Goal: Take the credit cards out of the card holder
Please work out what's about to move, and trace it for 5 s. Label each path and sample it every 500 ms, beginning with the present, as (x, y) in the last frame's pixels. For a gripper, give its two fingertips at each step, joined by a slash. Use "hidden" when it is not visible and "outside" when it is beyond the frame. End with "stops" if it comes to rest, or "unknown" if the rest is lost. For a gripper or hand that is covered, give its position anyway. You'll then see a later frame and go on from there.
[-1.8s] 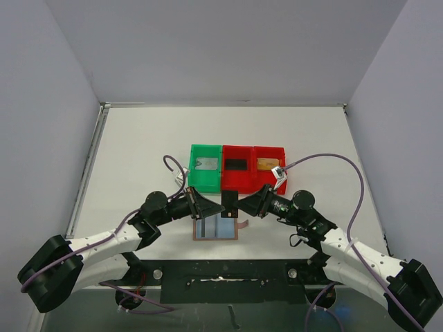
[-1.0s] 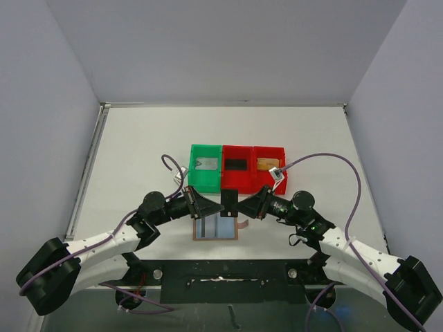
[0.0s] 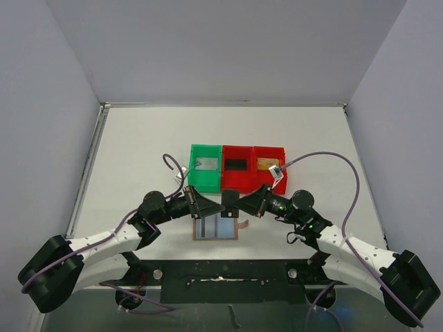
black credit card: (230, 203) (239, 183) (249, 162) (235, 161) hidden hidden hidden hidden hidden hidden (237, 164)
robot's left gripper: (225, 208)/(225, 208) (214, 201)/(222, 200) (186, 186)/(201, 185) (158, 176)/(174, 172) (158, 181)/(175, 180) stops
robot's right gripper: (231, 203)/(231, 203) (237, 196)/(237, 196) (252, 163)/(252, 163) (236, 156)/(236, 156) (231, 164)/(231, 164) (234, 163)/(234, 163) (238, 159)/(238, 159) (237, 163)/(237, 162) (236, 166)/(238, 161) (238, 169)/(240, 162) (239, 150)/(245, 142)

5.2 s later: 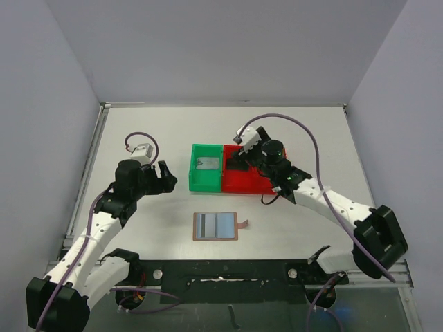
robot's left gripper: (159, 180)/(176, 179) (161, 182)/(177, 181) (162, 183)/(178, 182) (174, 191)/(186, 189) (189, 208)/(197, 207) (198, 218)/(203, 217) (203, 228)/(205, 228) stops
robot's right gripper: (238, 151)/(253, 138) (219, 181)/(234, 177) (210, 214)/(222, 214) (207, 220)/(211, 220) (208, 220)/(212, 221) (211, 223)/(215, 223) (212, 223)/(214, 223) (214, 223)/(214, 223) (216, 224)/(216, 224) (218, 224)/(218, 224) (221, 224)/(223, 225)

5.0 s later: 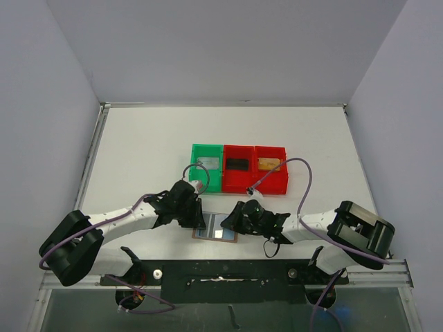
silver card with black stripe: (215, 226) (213, 226) (216, 226) (218, 226) (221, 226) (221, 225) (220, 225) (220, 225) (226, 222) (233, 217) (226, 216)
robot's left gripper: (204, 226)/(205, 227) (203, 226)/(205, 226) (202, 223)/(205, 223) (213, 228)/(215, 228) (212, 227)/(214, 227) (213, 227)/(214, 227) (213, 227)/(215, 227) (213, 227)/(215, 227) (214, 227)/(215, 227) (209, 217)/(213, 218) (190, 205)/(202, 205)
robot's right gripper: (221, 224)/(223, 225) (218, 224)/(218, 224) (225, 224)/(225, 224) (225, 224)/(225, 224) (228, 224)/(229, 224) (225, 222)/(228, 224) (223, 224)/(225, 225) (222, 225)/(222, 225) (228, 224)/(228, 224) (237, 215)/(237, 215) (228, 215)/(228, 215)

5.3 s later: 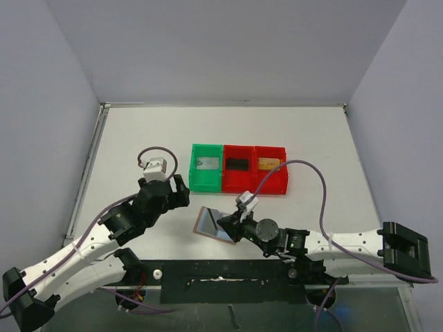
silver card with black stripe: (216, 219) (216, 191) (213, 164) (203, 162) hidden hidden hidden hidden hidden hidden hidden
robot's left gripper: (168, 191)/(188, 190) (141, 187)/(164, 181) (134, 181)/(158, 175) (132, 182)/(156, 176) (131, 181)/(155, 176) (131, 181)/(155, 176) (131, 181)/(155, 175) (132, 181)/(156, 176) stops
robot's right gripper: (218, 220)/(218, 220) (223, 188)/(223, 188) (220, 166)/(220, 166) (209, 160)/(209, 160) (205, 161)/(205, 161) (206, 160)/(206, 160) (208, 160)/(208, 159) (208, 164)/(209, 159) (209, 164)/(209, 157) (210, 165)/(211, 155) (207, 161)/(211, 148)

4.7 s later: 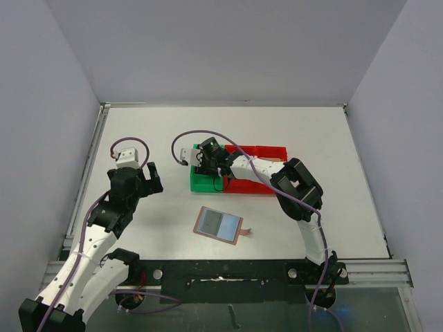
robot's left gripper: (134, 181)/(158, 177) (134, 181)/(158, 177) (134, 182)/(158, 177) (136, 183)/(160, 179) (137, 182)/(160, 178) (137, 182)/(160, 179) (137, 182)/(161, 178) (147, 185)/(168, 181) (193, 214)/(204, 213) (199, 224)/(207, 222) (197, 222)/(206, 219)
robot's right gripper: (210, 165)/(212, 154) (208, 156)/(216, 140) (218, 151)/(242, 142) (227, 187)/(248, 190) (210, 214)/(227, 217) (209, 210)/(223, 214) (211, 214)/(220, 216) (217, 213)/(217, 213) stops

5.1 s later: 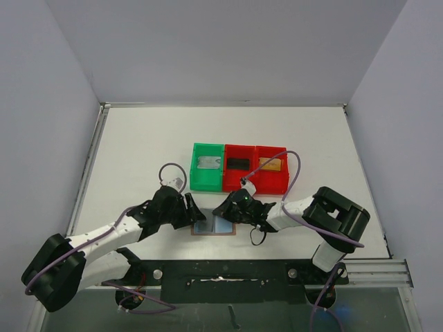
robot's left gripper: (196, 222)/(205, 218) (198, 217)/(207, 214) (200, 218)/(208, 215) (199, 219)/(206, 217) (199, 217)/(206, 214) (198, 220)/(206, 217) (193, 215)/(200, 212) (185, 213)/(193, 210) (188, 214)/(195, 211) (196, 218)/(203, 215) (197, 222)/(204, 219)
robot's right gripper: (214, 213)/(214, 213) (214, 213)/(214, 213) (214, 213)/(214, 213) (214, 213)/(214, 213) (214, 213)/(214, 213) (216, 215)/(216, 215) (208, 211)/(213, 213) (203, 211)/(210, 212) (209, 210)/(209, 210) stops

